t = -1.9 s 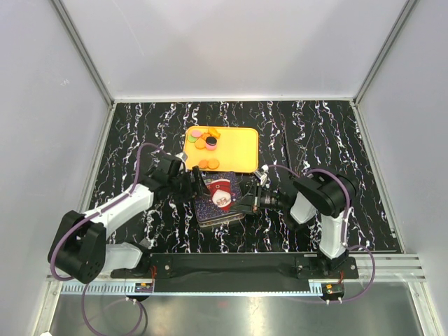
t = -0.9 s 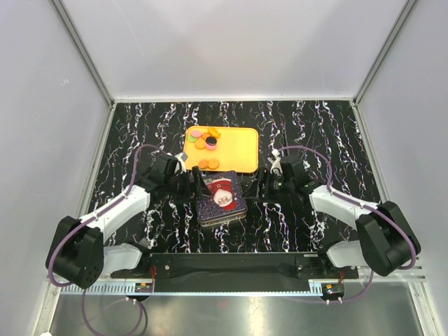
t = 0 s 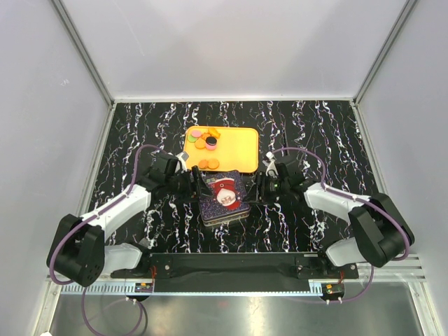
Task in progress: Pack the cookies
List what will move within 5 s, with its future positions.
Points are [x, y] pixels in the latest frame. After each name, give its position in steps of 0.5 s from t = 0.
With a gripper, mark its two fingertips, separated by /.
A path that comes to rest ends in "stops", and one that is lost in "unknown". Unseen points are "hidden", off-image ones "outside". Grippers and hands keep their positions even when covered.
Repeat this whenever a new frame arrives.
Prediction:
Santa tin lid: [223, 195] [229, 188] [228, 194] [228, 194] [229, 191] [229, 186] stops
gold cookie tin base: [224, 200] [230, 197] [232, 197] [233, 197] [234, 194] [235, 190] stops
robot's left gripper: [199, 199]/[212, 194] [198, 199]/[212, 194] [199, 199]/[214, 193] [202, 198]/[218, 193] [204, 194]/[220, 189] [205, 192]/[221, 187] [206, 187]/[223, 183] [206, 187]/[223, 182] [208, 186]/[225, 182] stops
robot's right gripper: [244, 200]/[250, 202] [251, 184]/[255, 184] [262, 199]/[263, 199] [258, 197]/[266, 197] [258, 196]/[259, 196] [257, 192]/[262, 192] [251, 185]/[260, 186] [247, 185]/[257, 186] stops

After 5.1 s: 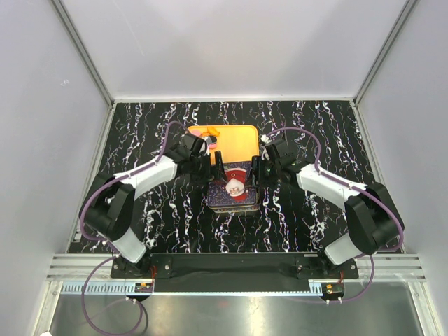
Santa tin lid: [232, 185] [233, 185] [235, 184] [236, 183] [238, 184] [240, 184] [242, 184] [243, 184] [243, 185] [240, 185] [239, 186]
robot's left gripper: [210, 184]/[228, 181] [212, 184]/[230, 181] [213, 183]/[231, 180] [214, 182]/[233, 180] [216, 182]/[235, 180] [218, 183]/[237, 181] stops
robot's right gripper: [246, 184]/[256, 185] [248, 184]/[257, 185] [249, 184]/[259, 184] [250, 183]/[261, 183] [252, 183]/[263, 184] [251, 183]/[266, 184] [250, 183]/[267, 184] [250, 185]/[268, 186] [250, 186]/[267, 187] stops

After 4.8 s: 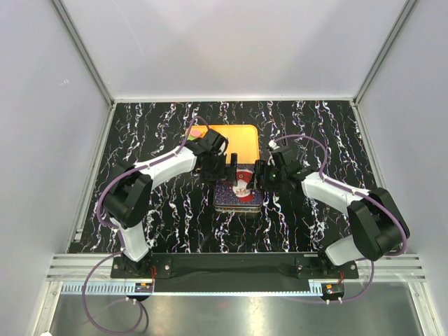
Santa tin lid: [239, 186] [240, 186] [239, 192] [239, 195] [238, 195] [238, 194] [236, 192] [235, 190] [237, 191] [242, 194] [243, 195]
gold cookie tin base: [239, 190] [240, 190] [239, 196] [239, 200] [238, 199] [238, 198] [236, 196] [235, 194] [237, 195] [242, 198] [243, 199]
robot's right gripper: [248, 187]/[262, 189] [257, 165]/[269, 168] [249, 164]/[249, 164] [255, 178]/[256, 178] [261, 158]/[277, 164] [259, 183]/[273, 190] [261, 181]/[265, 184] [260, 177]/[264, 180] [264, 179]/[270, 183] [274, 168]/[274, 168] [265, 178]/[265, 178]

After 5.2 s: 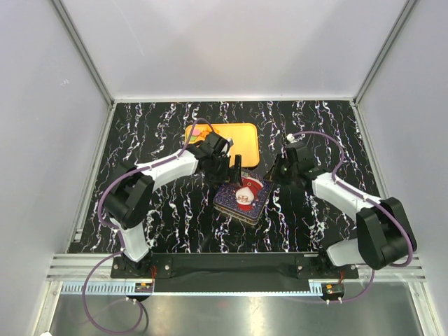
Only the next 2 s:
robot's left gripper: [222, 185]/[242, 185] [222, 185]/[241, 185] [220, 186]/[238, 186] [215, 180]/[234, 180] [199, 163]/[220, 165]
robot's right gripper: [266, 178]/[266, 178] [254, 160]/[254, 160] [247, 170]/[247, 170] [250, 155]/[257, 159] [271, 147]/[290, 153]

